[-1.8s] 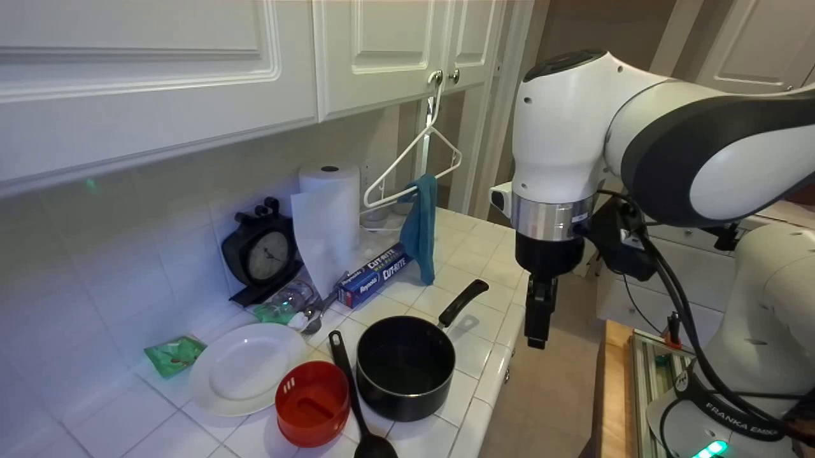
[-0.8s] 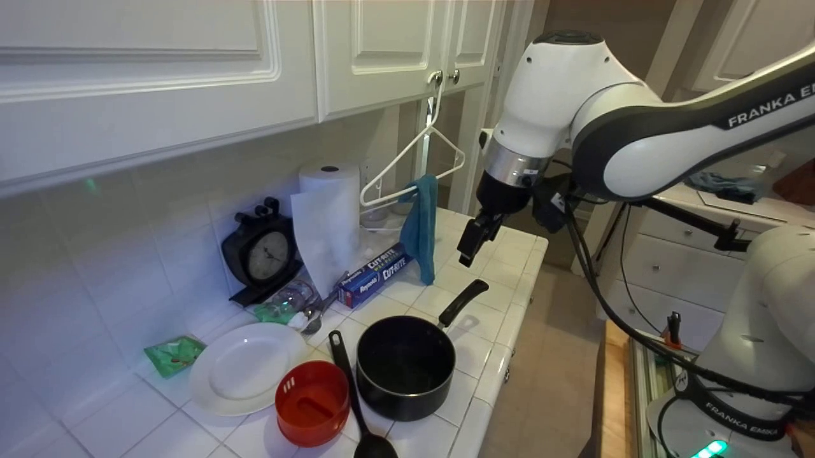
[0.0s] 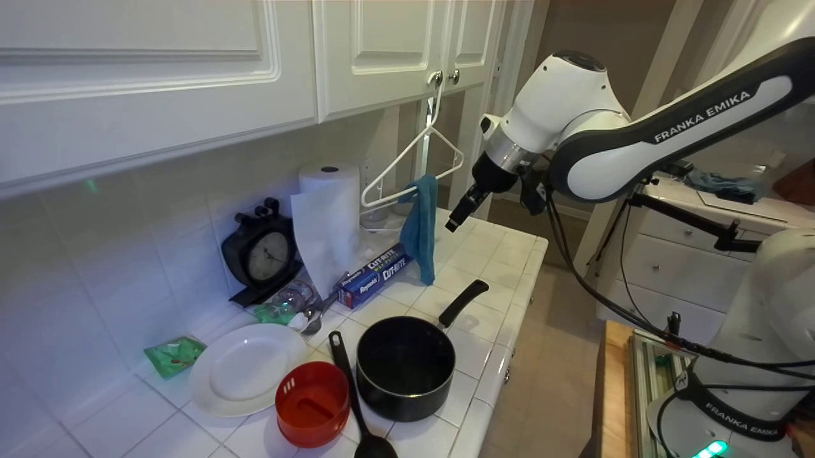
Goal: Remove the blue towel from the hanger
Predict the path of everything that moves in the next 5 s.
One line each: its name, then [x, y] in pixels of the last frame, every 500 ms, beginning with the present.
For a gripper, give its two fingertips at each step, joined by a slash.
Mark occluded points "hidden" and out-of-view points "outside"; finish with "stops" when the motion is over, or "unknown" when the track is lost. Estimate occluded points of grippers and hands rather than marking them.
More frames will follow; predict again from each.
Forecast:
blue towel: [420, 228] [420, 228] [420, 228] [420, 228] [420, 228] [420, 228] [418, 226] [414, 223] [411, 221] [408, 214] [413, 198]
white plastic hanger: [414, 156] [414, 156] [414, 156] [414, 156] [414, 156] [414, 156] [413, 156] [412, 156] [411, 155] [408, 151] [416, 137]
gripper: [467, 207]/[450, 226] [467, 207]/[450, 226] [472, 182]/[453, 205] [470, 180]/[446, 197] [460, 173]/[438, 190] [454, 186]/[433, 203] [443, 193]/[424, 208] [437, 197]/[418, 212] [421, 199]/[411, 207] [414, 193]/[412, 194] [422, 176]/[420, 178]

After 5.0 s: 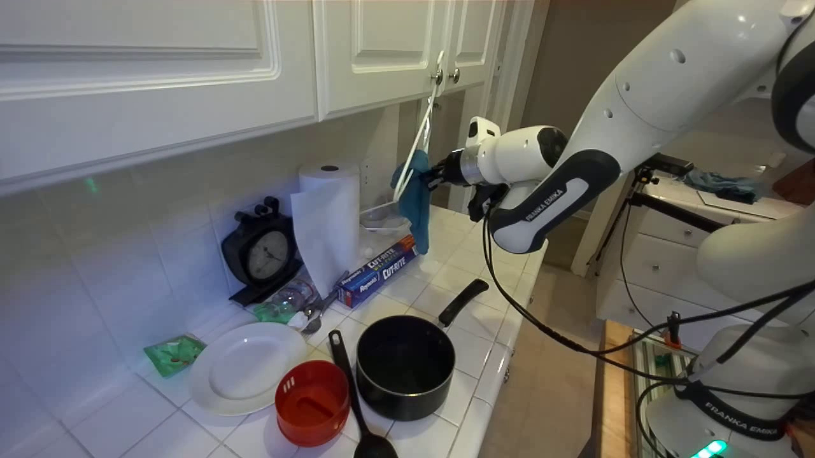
blue towel: [413, 198] [425, 208] [438, 218] [442, 206] [445, 192] [449, 180] [453, 170] [457, 163] [474, 185] [491, 207] [495, 233]
white plastic hanger: [416, 137] [421, 146] [425, 154] [424, 156] [423, 157] stops
gripper: [422, 176]/[420, 178] [437, 196]/[435, 197] [444, 197]/[443, 199] [448, 177]/[446, 179] [455, 165]/[452, 167] [461, 155]/[459, 157] [466, 143]/[464, 145] [470, 133]/[468, 134] [483, 154]/[481, 156] [505, 177]/[504, 178] [507, 195]/[505, 197]

